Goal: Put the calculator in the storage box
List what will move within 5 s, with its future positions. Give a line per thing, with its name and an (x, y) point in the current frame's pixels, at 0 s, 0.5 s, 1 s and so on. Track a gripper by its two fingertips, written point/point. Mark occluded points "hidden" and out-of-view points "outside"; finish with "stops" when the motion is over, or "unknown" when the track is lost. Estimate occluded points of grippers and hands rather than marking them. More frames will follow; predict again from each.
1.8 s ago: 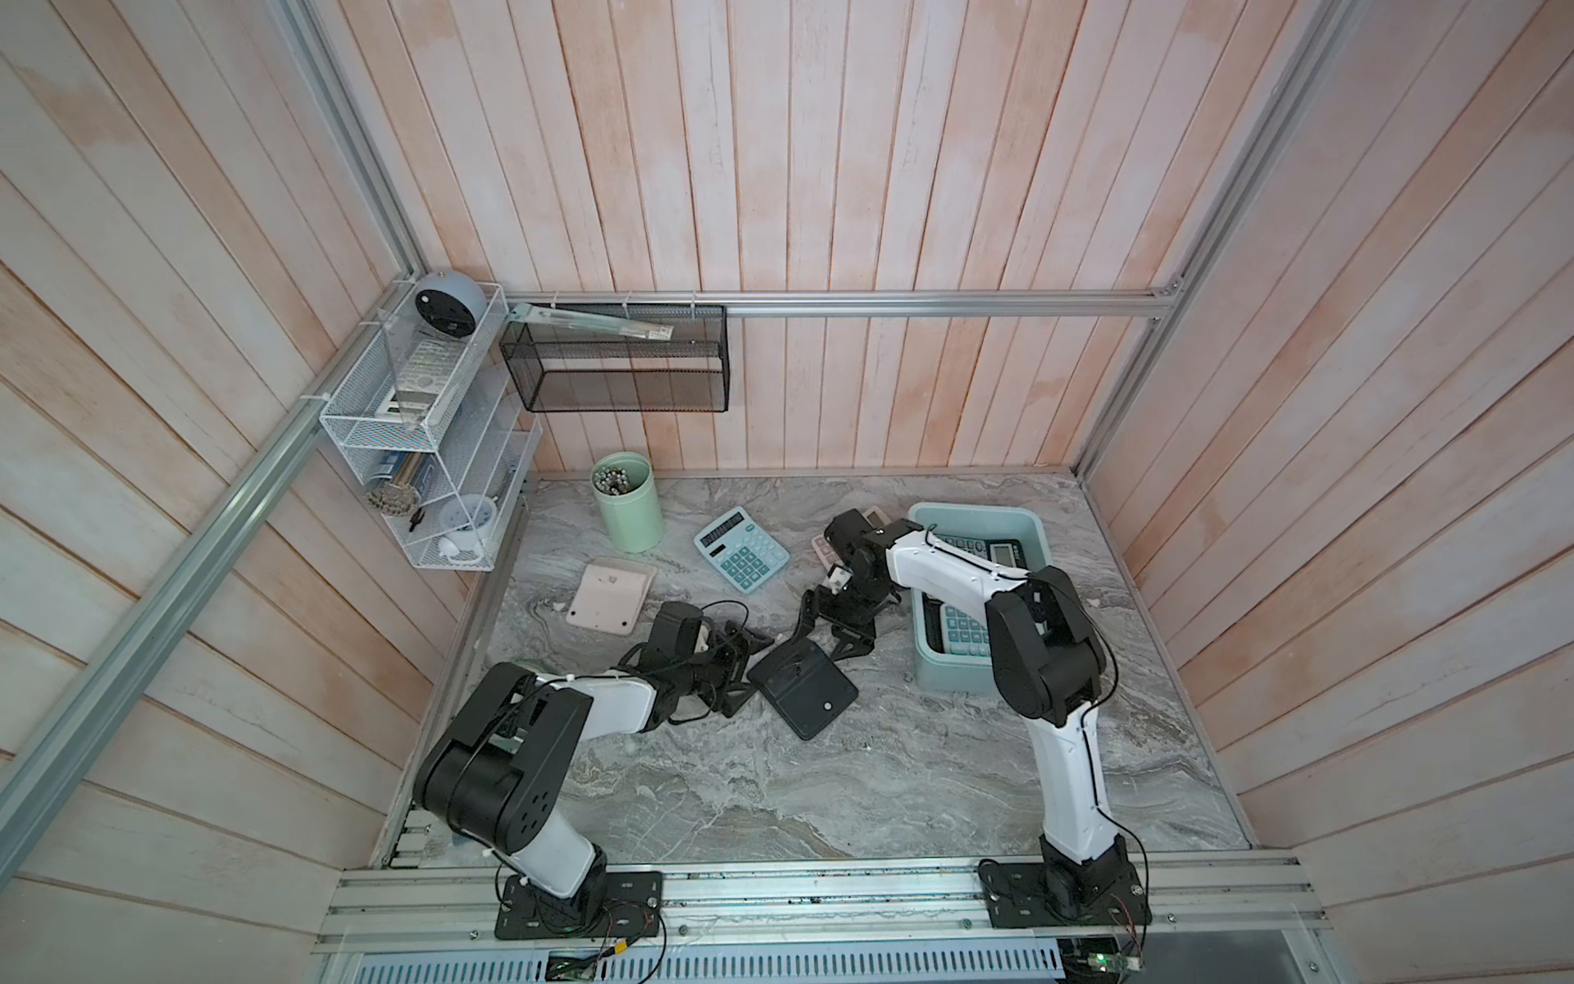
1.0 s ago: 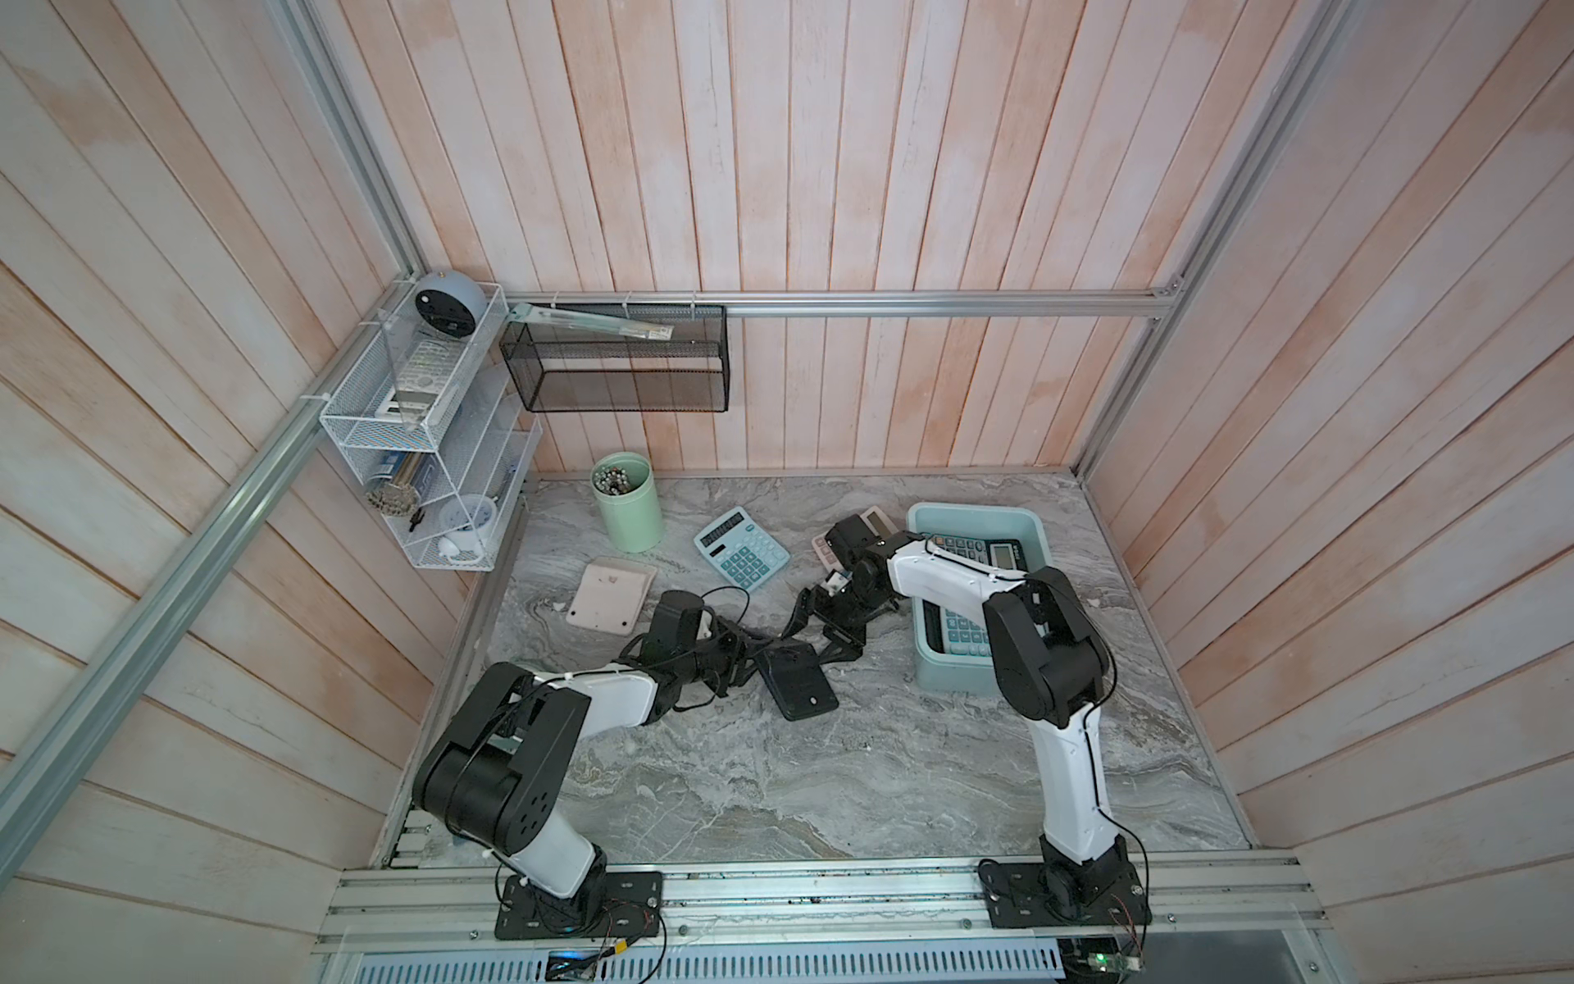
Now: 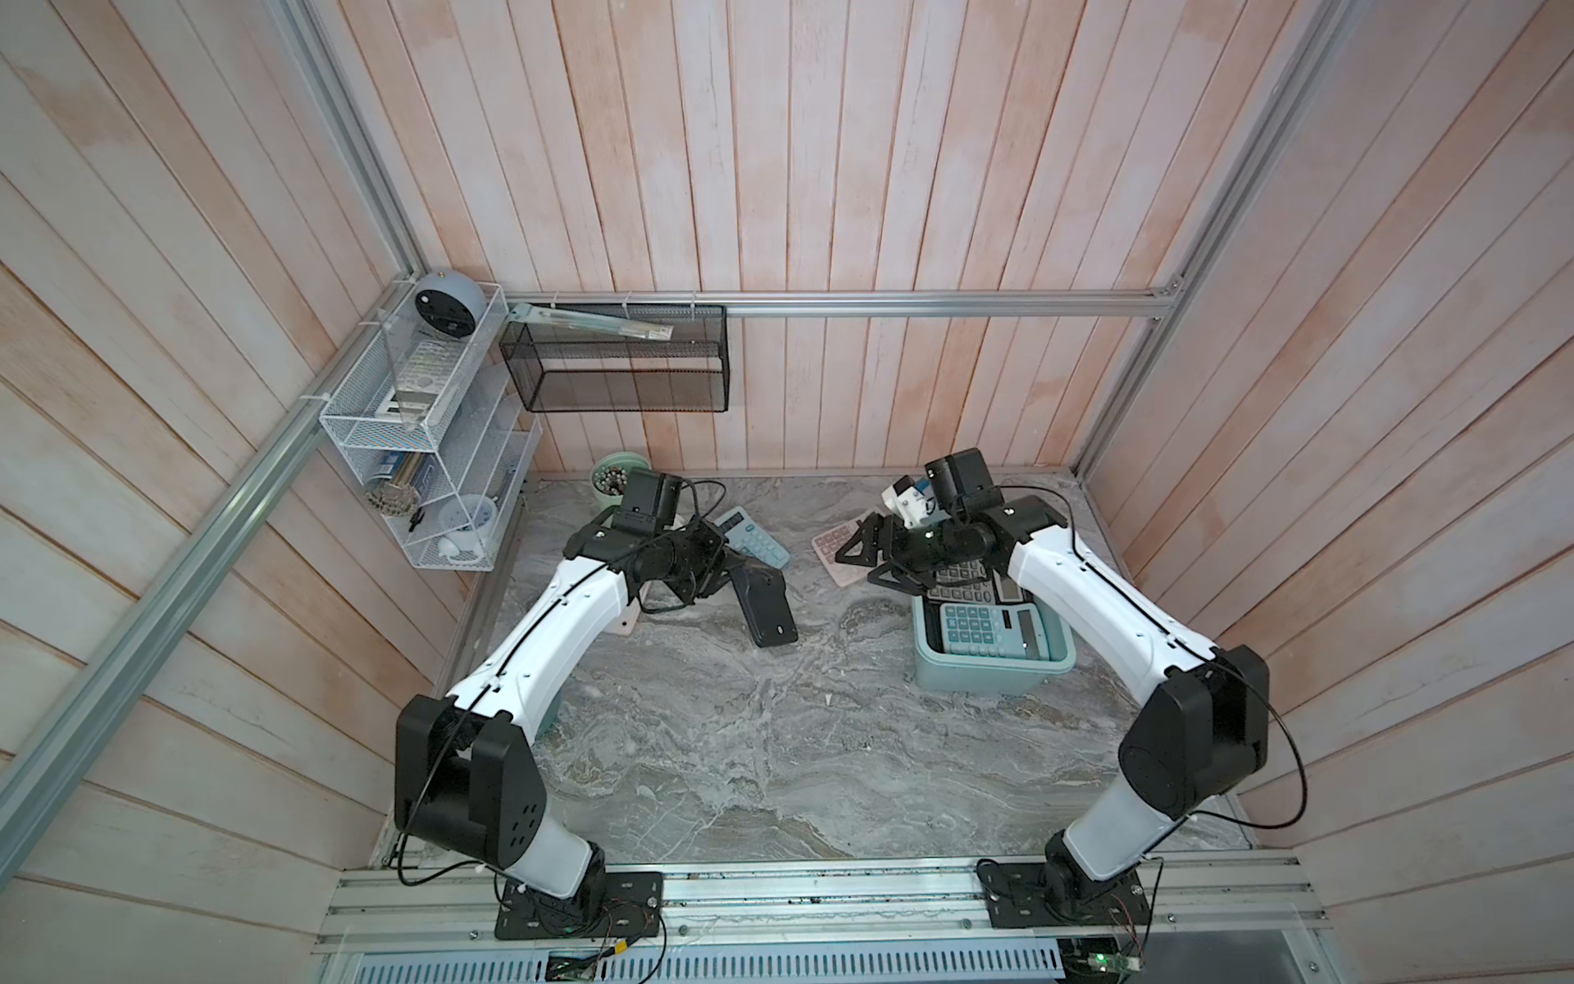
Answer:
black calculator: (765, 603) (775, 588) (776, 592) (777, 598) (834, 572) (950, 540) (974, 549) (977, 559) stops
robot's left gripper: (740, 566)/(743, 563) (745, 570)/(745, 565) (749, 588)/(750, 586) (754, 594)/(754, 593) (738, 588)/(749, 528) (710, 573)/(735, 513) (718, 583)/(749, 526) (724, 590)/(755, 535) (728, 590)/(759, 535) (735, 593)/(766, 539) (754, 601)/(787, 548)
robot's right gripper: (837, 557)/(869, 578) (812, 628)/(852, 593) (794, 647)/(829, 594) (796, 619)/(801, 611) (839, 582)/(846, 577) (989, 533)/(997, 536) (992, 547)/(998, 553) (983, 558)/(990, 565) (1010, 532)/(1029, 546) (976, 577)/(995, 588) (958, 563)/(975, 573)

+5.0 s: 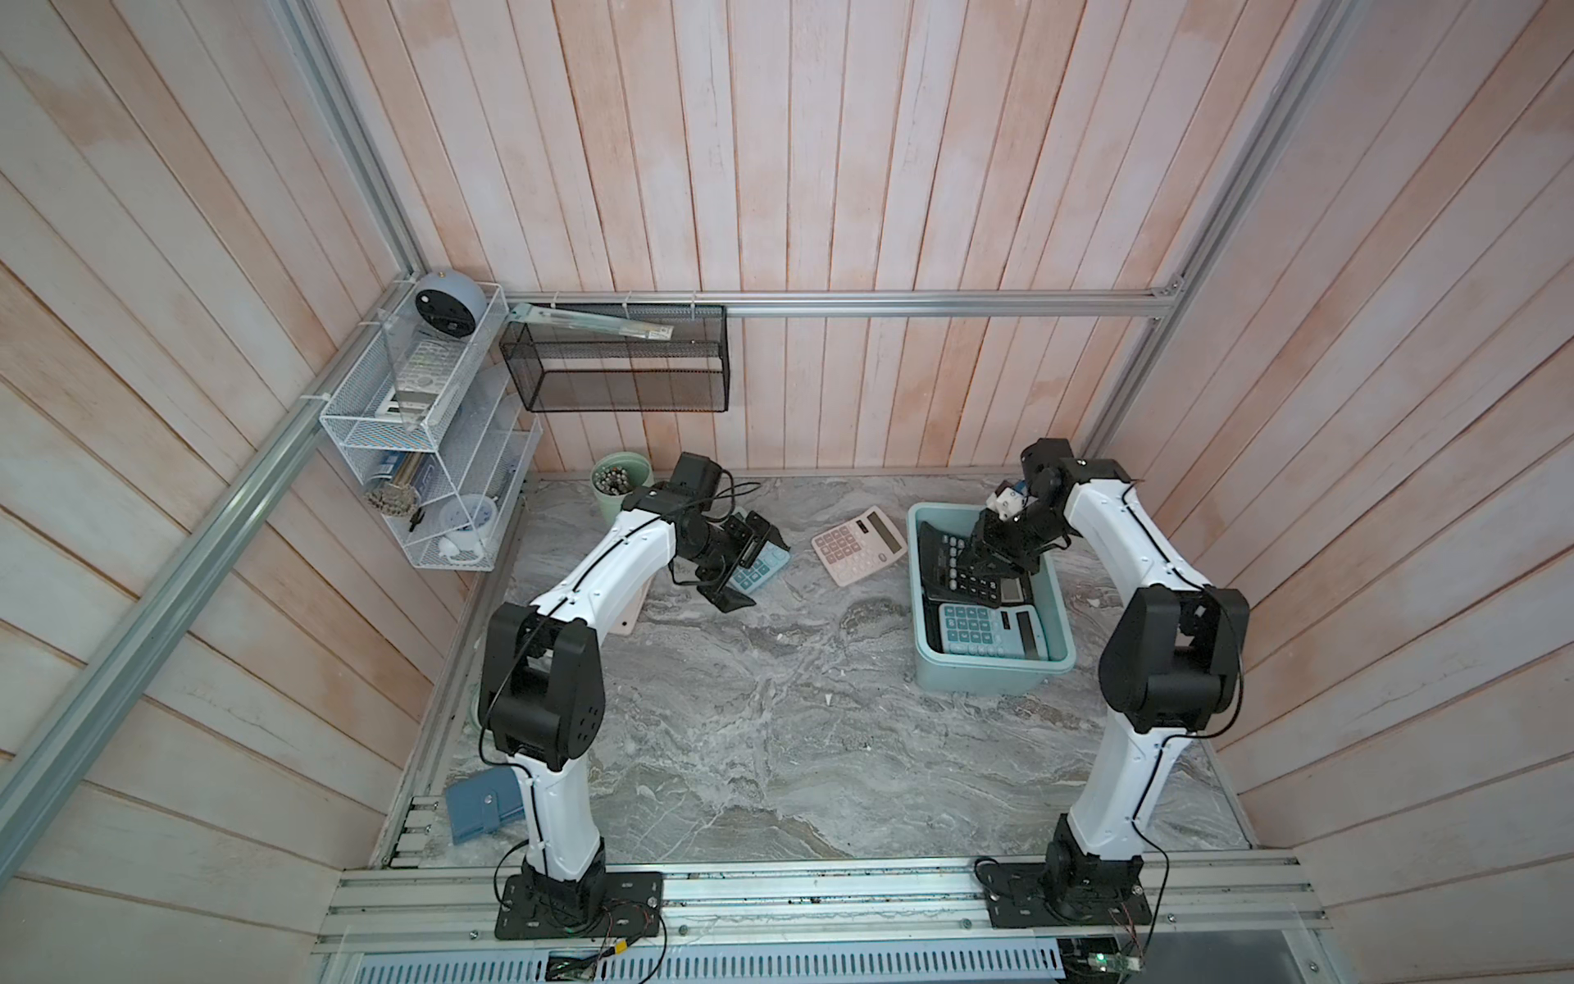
black calculator: (979, 571) (976, 568) (976, 568) (957, 570) (910, 606) (882, 631) (858, 650) (841, 664) stops
light blue storage box: (989, 598) (989, 598) (989, 598) (959, 602) (920, 640) (895, 666) (874, 686) (858, 701) stops
light blue calculator: (989, 630) (989, 630) (989, 630) (961, 634) (925, 678) (902, 707) (882, 731) (868, 748) stops
robot's left gripper: (754, 601)/(788, 548) (781, 599)/(817, 548) (764, 603)/(801, 553) (750, 616)/(788, 566) (746, 607)/(783, 557) (738, 616)/(774, 567) (756, 607)/(788, 555) (794, 586)/(822, 533) (733, 586)/(765, 536) (728, 578)/(760, 528) (728, 569)/(757, 517)
robot's right gripper: (958, 563)/(975, 573) (1049, 552)/(1073, 569) (1032, 584)/(1051, 597) (1013, 600)/(1021, 603) (974, 635)/(982, 637) (910, 680)/(921, 681) (916, 645)/(937, 650) (928, 553)/(944, 569) (890, 515)/(903, 533) (872, 535)/(880, 547) (882, 535)/(885, 542)

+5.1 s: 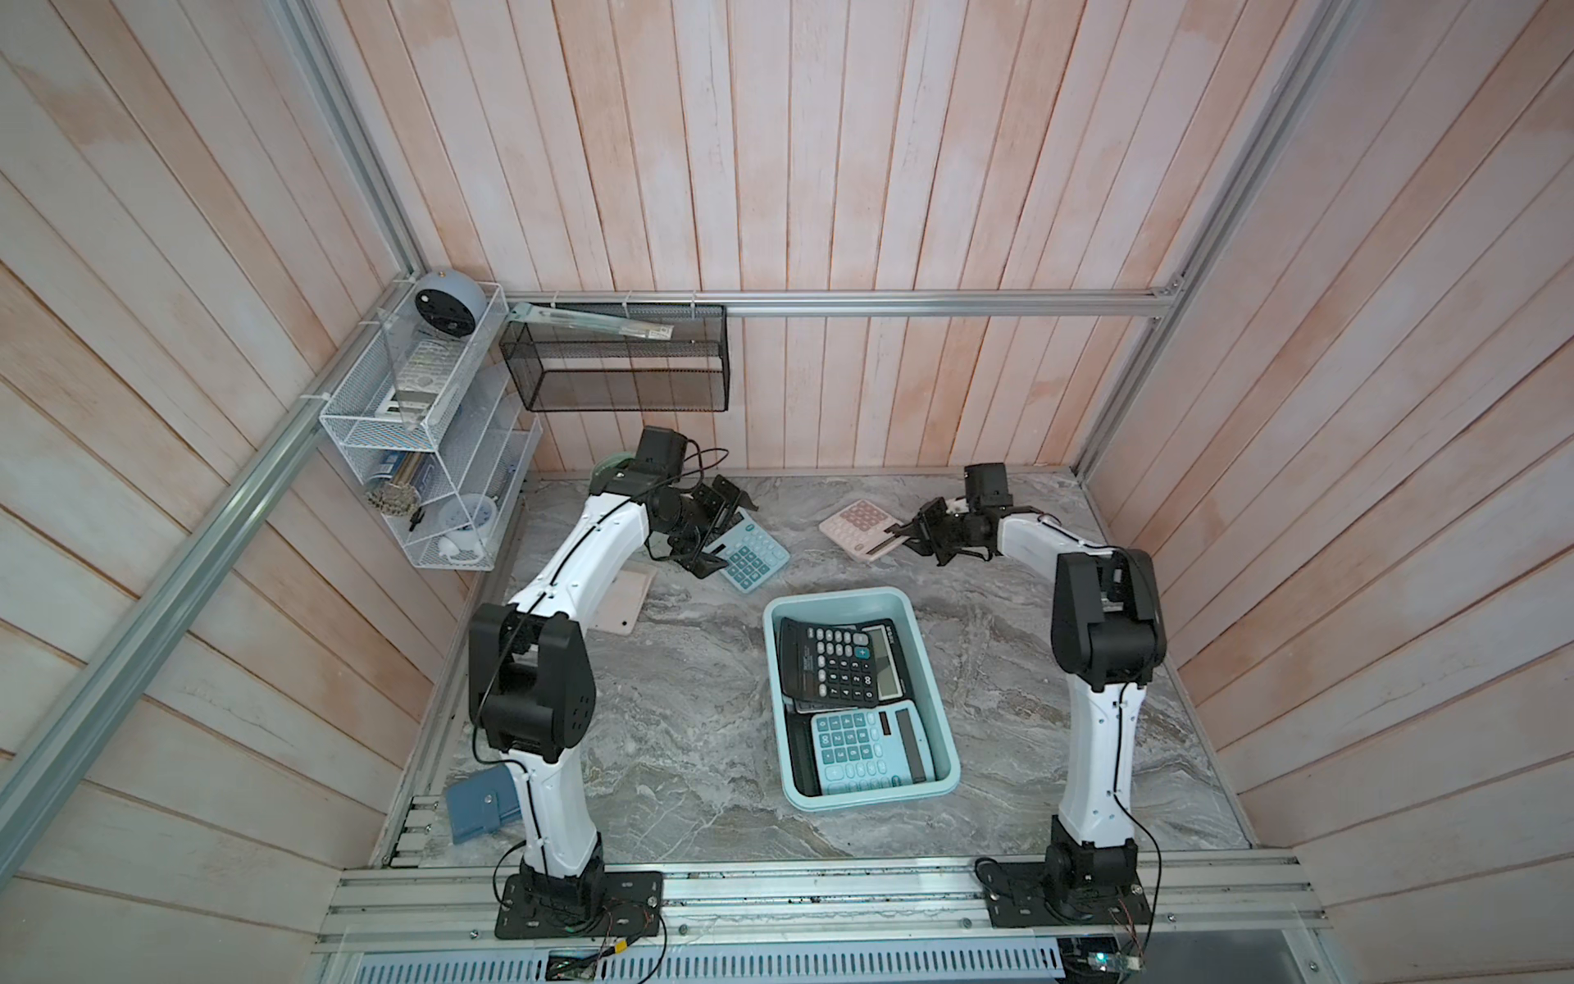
pink calculator: (863, 529) (893, 467) (857, 470) (829, 471) (817, 471) (802, 491) (791, 534) (803, 569) (814, 586) stops
robot's left gripper: (727, 562)/(756, 508) (760, 521)/(777, 461) (795, 512)/(806, 465) (798, 528)/(815, 492) (810, 507)/(810, 507) (799, 509)/(799, 509) (763, 563)/(763, 563) (772, 593)/(772, 593) (781, 617)/(781, 617) stops
robot's right gripper: (895, 531)/(898, 538) (922, 486)/(921, 494) (883, 492)/(879, 500) (853, 492)/(849, 501) (837, 505)/(834, 513) (870, 485)/(862, 521) (892, 470)/(904, 499) (862, 507)/(874, 527) (836, 526)/(843, 546) (844, 540)/(856, 558) (843, 557)/(854, 572)

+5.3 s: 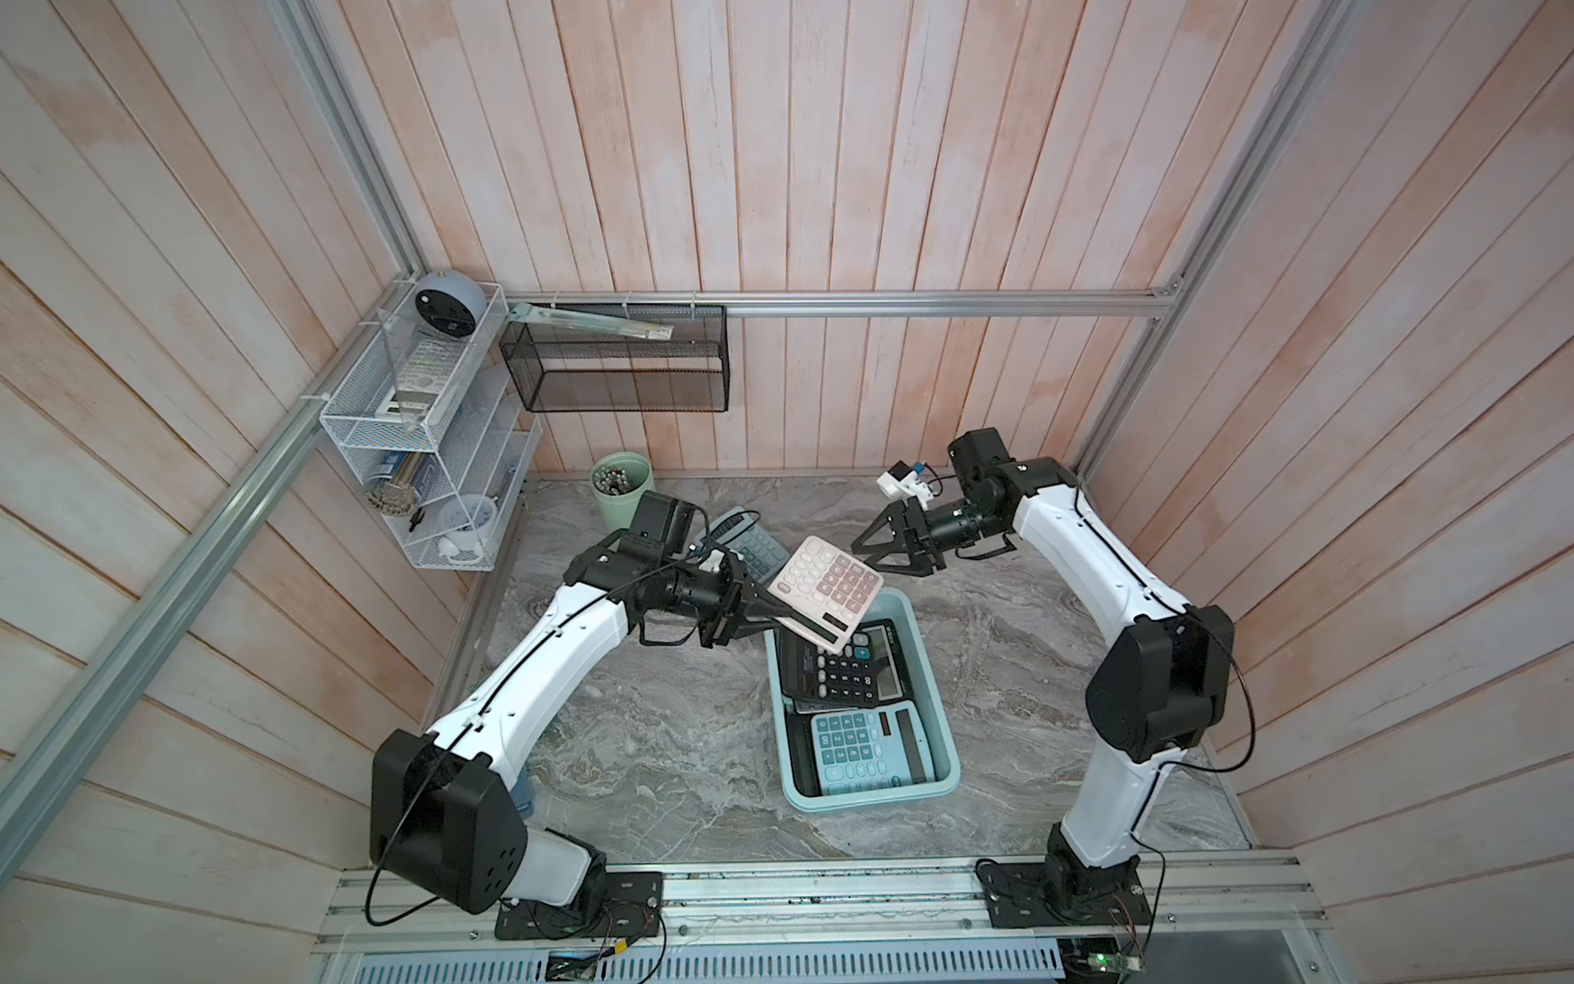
pink calculator: (824, 593) (831, 598) (829, 605) (858, 652) (880, 708) (897, 708) (896, 703) (868, 709) (863, 733) stops
robot's left gripper: (791, 617)/(791, 617) (796, 622)/(796, 622) (787, 634)/(801, 610) (737, 609)/(771, 564) (717, 613)/(752, 569) (715, 619)/(749, 576) (711, 622)/(746, 579) (708, 622)/(743, 579) (709, 622)/(743, 579) (700, 621)/(733, 577) (671, 573)/(708, 538)
robot's right gripper: (852, 550)/(865, 567) (836, 562)/(844, 578) (838, 571)/(840, 577) (872, 613)/(876, 617) (894, 683)/(902, 686) (917, 677)/(926, 681) (915, 668)/(924, 672) (885, 671)/(893, 675) (889, 697)/(909, 706) (910, 683)/(936, 692) (897, 566)/(915, 581)

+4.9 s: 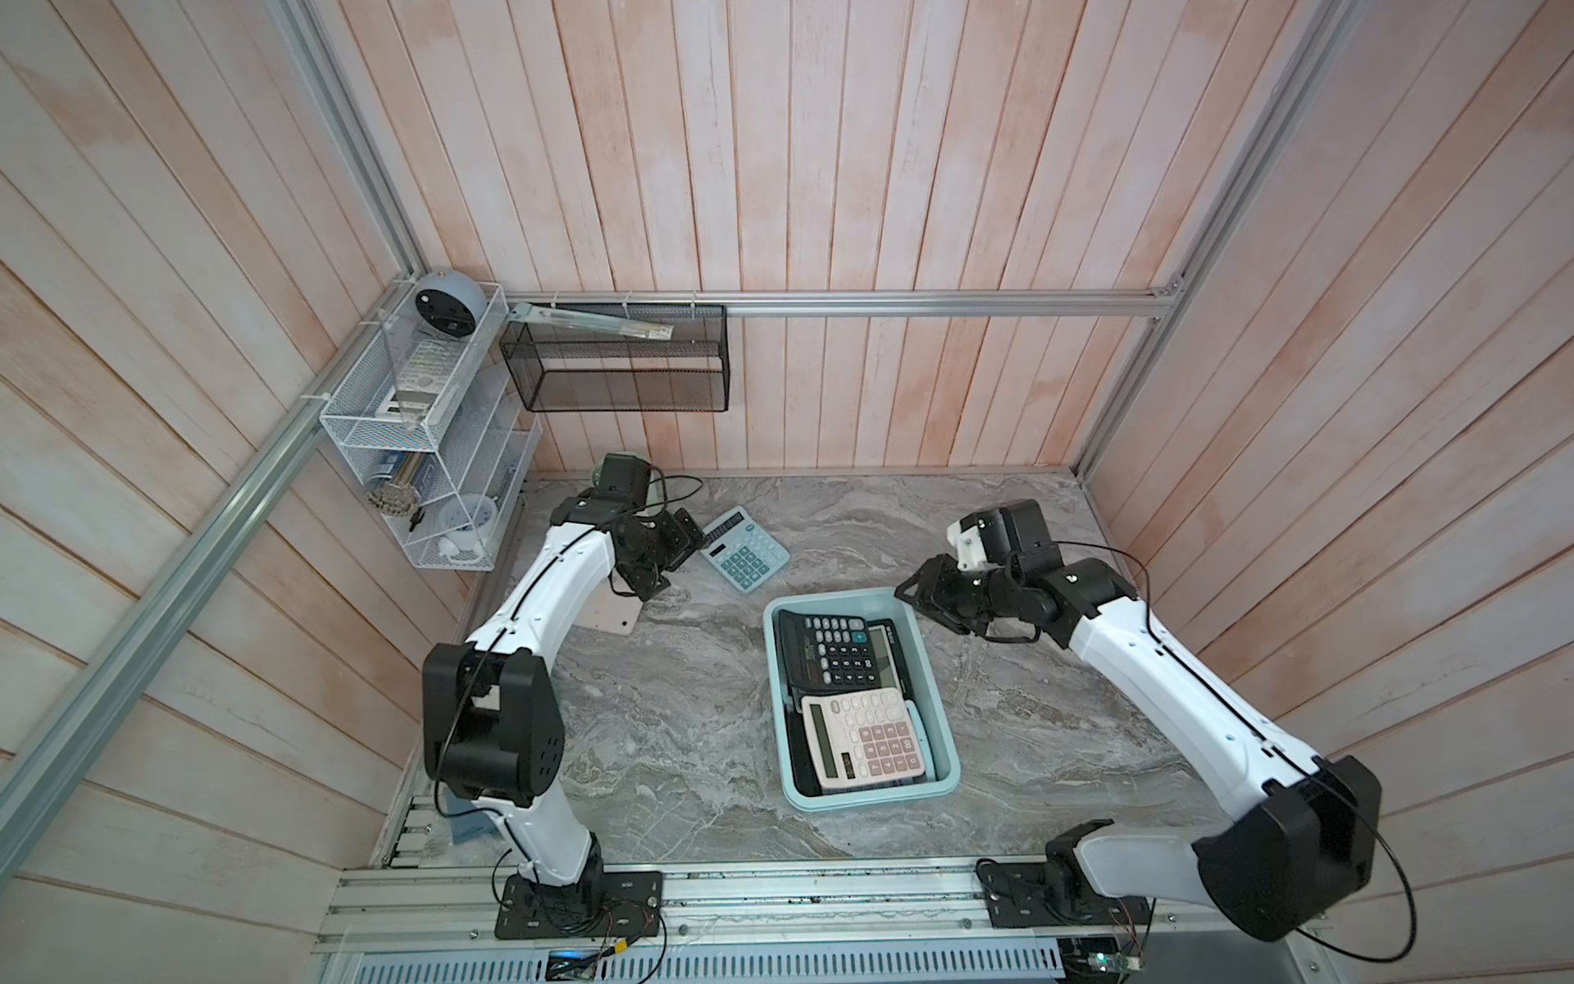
light blue calculator: (743, 551) (743, 551) (743, 551) (746, 552) (751, 555) (755, 558) (767, 551) (824, 549) stops
robot's left gripper: (670, 581)/(707, 544) (681, 572)/(709, 534) (709, 591)/(729, 553) (712, 586)/(730, 550) (722, 576)/(737, 544) (722, 573)/(738, 542) (736, 551)/(750, 520) (790, 540)/(805, 510) (750, 573)/(767, 539) (744, 585)/(765, 552) (735, 591)/(757, 558)
robot's right gripper: (897, 592)/(917, 606) (880, 495)/(893, 513) (843, 479)/(850, 494) (801, 507)/(809, 521) (772, 544)/(780, 555) (801, 558)/(809, 567) (832, 504)/(838, 515) (864, 506)/(871, 520) (860, 475)/(865, 492) (844, 501)/(850, 519) (849, 535)/(855, 552)

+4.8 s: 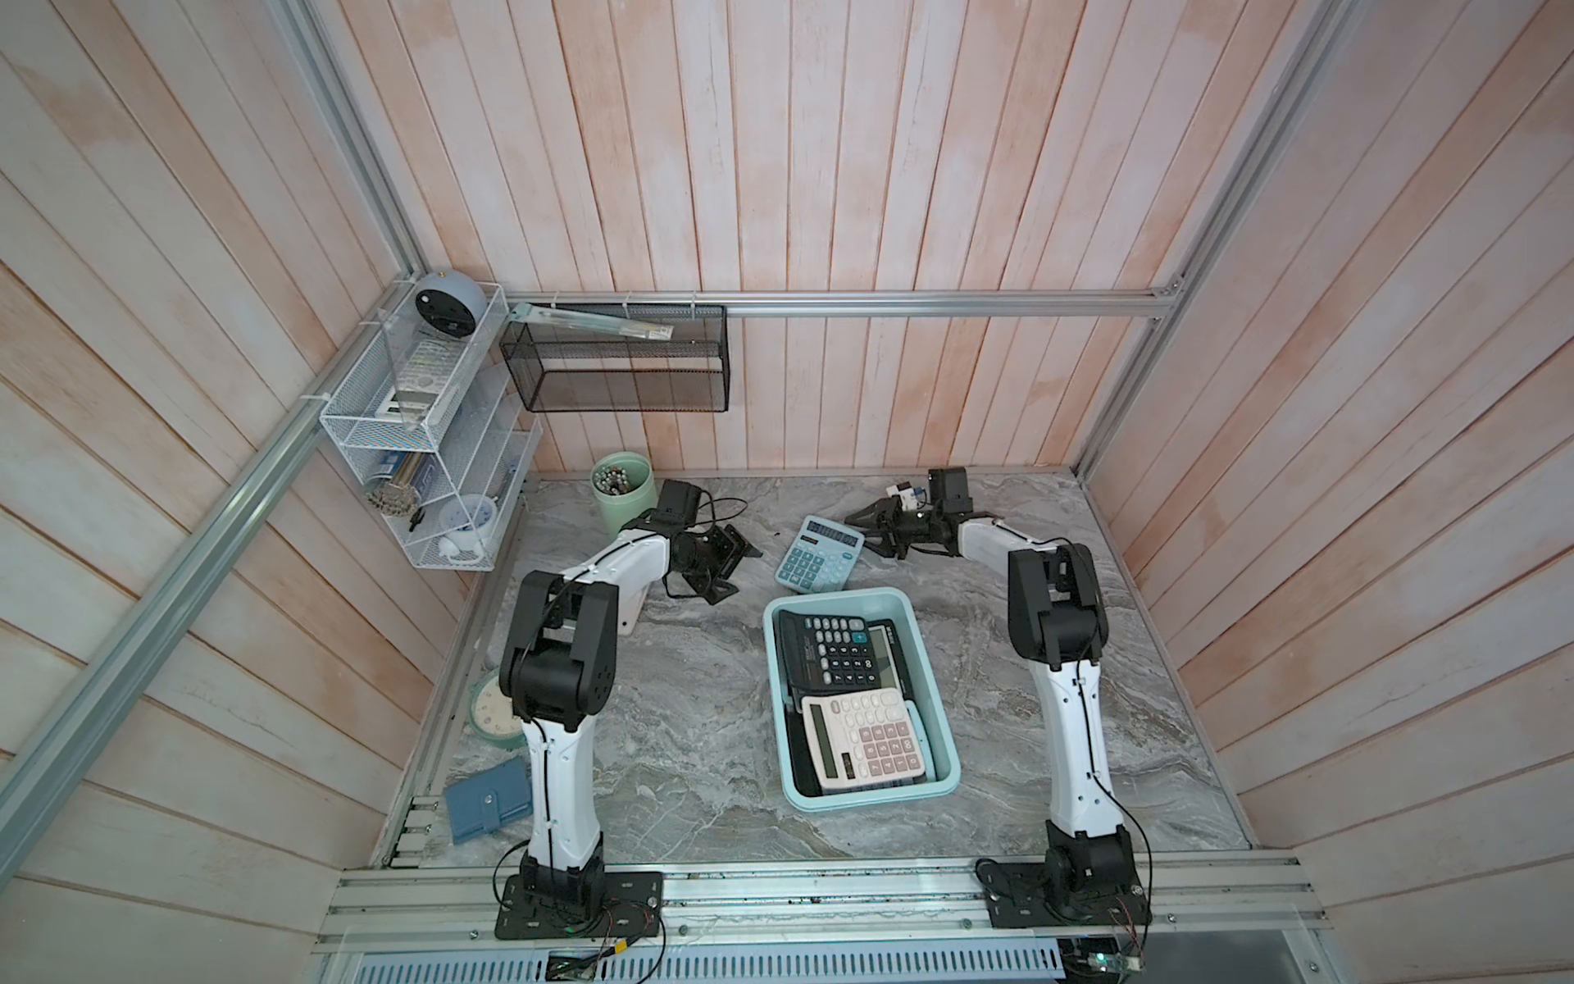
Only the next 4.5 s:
light blue calculator: (819, 556) (815, 560) (812, 565) (810, 567) (821, 554) (851, 515) (859, 521) (844, 622) (848, 639) (854, 643)
robot's left gripper: (738, 587)/(760, 555) (726, 596)/(749, 563) (747, 593)/(766, 558) (772, 582)/(782, 546) (767, 569)/(778, 533) (740, 521)/(758, 483) (709, 553)/(741, 502) (696, 589)/(733, 541) (695, 597)/(733, 549) (705, 622)/(746, 574)
robot's right gripper: (844, 520)/(850, 538) (856, 543)/(866, 557) (853, 534)/(865, 545) (831, 552)/(844, 564) (841, 556)/(845, 560) (874, 502)/(878, 507) (892, 518)/(897, 523) (870, 627)/(876, 630) (876, 632)/(883, 635) (890, 604)/(912, 611)

